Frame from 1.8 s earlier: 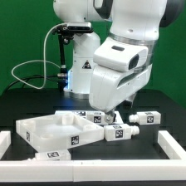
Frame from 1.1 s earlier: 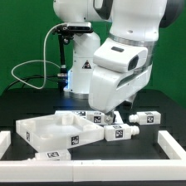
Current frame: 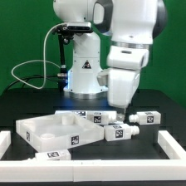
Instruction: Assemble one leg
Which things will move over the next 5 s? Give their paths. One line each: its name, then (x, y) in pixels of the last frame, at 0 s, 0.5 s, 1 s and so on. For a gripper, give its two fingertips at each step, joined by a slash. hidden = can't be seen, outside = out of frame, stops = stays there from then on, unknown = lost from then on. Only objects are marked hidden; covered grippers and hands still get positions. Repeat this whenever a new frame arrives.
white table leg with tags: (121, 132) (121, 132) (121, 133) (127, 118) (90, 92) (74, 89) (58, 95) (43, 102) (36, 110) (33, 117) (33, 117)
gripper: (122, 120)/(126, 111) (120, 125)/(123, 115) (120, 141)/(119, 131) (126, 130)/(126, 126) (94, 91)/(93, 88) (74, 91)/(74, 88) (48, 100)/(49, 96) (44, 103)/(44, 99) (30, 118)/(30, 112) (30, 120)/(30, 113) (26, 103)/(29, 93)

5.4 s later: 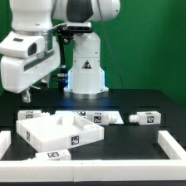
white square tabletop: (60, 131) (60, 131) (60, 131) (60, 131) (60, 131) (60, 131) (60, 131) (60, 131) (72, 130) (109, 136) (127, 143)
gripper: (28, 99)/(41, 90) (30, 102)/(44, 92) (23, 107)/(43, 98) (13, 119)/(33, 108) (15, 127)/(40, 122) (19, 130)/(44, 124) (23, 143)/(49, 135) (22, 143)/(43, 137) (34, 140)/(36, 139) (71, 137)/(73, 137) (86, 151)/(88, 151)

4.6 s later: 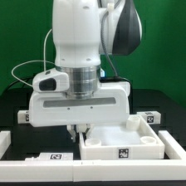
white square tabletop: (120, 138) (128, 144) (134, 147) stops
gripper: (77, 141)/(80, 141) (89, 152)/(92, 151) (92, 154)/(95, 154) (87, 154)/(100, 154) (84, 114)/(113, 113) (82, 113)/(111, 112) (89, 107)/(116, 105) (89, 107)/(116, 105) (87, 106)/(113, 105) (86, 106)/(107, 108) (90, 106)/(104, 110)

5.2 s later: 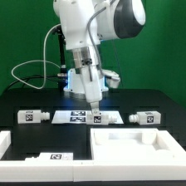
white table leg with tags: (101, 118) (101, 118) (101, 118) (101, 118) (102, 111) (101, 107) (99, 103) (100, 104) (98, 106) (98, 113) (96, 118)
gripper: (92, 107)/(98, 112) (94, 112)/(91, 119) (96, 111)/(92, 118) (97, 116)/(95, 122) (96, 114)/(97, 117) (96, 107)/(98, 109) (93, 106)/(96, 109) (92, 105)/(98, 107) (94, 108)/(102, 107) (94, 118)/(104, 115) (90, 123)/(100, 120)

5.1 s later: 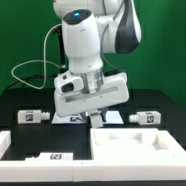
white table leg with tags: (95, 118) (95, 120) (95, 120) (95, 120) (95, 120) (95, 120) hidden hidden (113, 103) (126, 95) (135, 97)
gripper: (90, 123)/(100, 120) (86, 120)/(105, 115) (84, 111)/(107, 105) (83, 111)/(107, 105) (82, 115)/(106, 111) (83, 119)/(106, 118) (86, 121)/(109, 120) (93, 121)/(104, 120) (107, 101)/(118, 99) (118, 98)/(130, 96) (119, 95)/(132, 93)

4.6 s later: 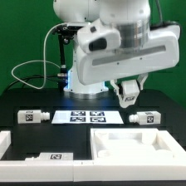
white table leg with tags: (129, 94) (136, 98) (149, 101) (162, 115) (164, 125) (163, 129) (164, 133) (166, 136) (165, 136) (166, 136) (164, 136)
gripper: (121, 94)/(134, 91) (119, 96)/(133, 94) (149, 91)/(164, 89) (149, 98)/(164, 97) (157, 116)/(171, 114) (154, 121)/(168, 119) (160, 123)/(174, 121) (159, 127)/(173, 126) (159, 128)/(173, 127) (155, 123)/outside (142, 128)/(175, 123)

